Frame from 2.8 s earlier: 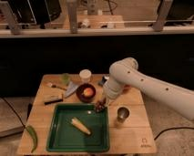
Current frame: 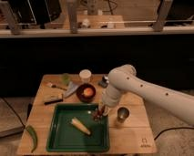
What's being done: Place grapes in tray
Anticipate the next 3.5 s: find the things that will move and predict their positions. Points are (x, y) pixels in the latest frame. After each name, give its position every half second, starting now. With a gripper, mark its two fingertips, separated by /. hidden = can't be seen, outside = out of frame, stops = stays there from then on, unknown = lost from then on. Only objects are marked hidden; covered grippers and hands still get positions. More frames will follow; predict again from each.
bunch of dark red grapes: (98, 114) (97, 114) (95, 115) (94, 116) (93, 116) (92, 115) (91, 114) (95, 117)
robot's right gripper: (103, 115)/(99, 110) (104, 116)/(96, 108) (101, 115)/(98, 112) (96, 115)/(95, 114) (95, 115)/(93, 114) (96, 115)/(91, 112) (102, 116)/(84, 107) (103, 115)/(82, 106)

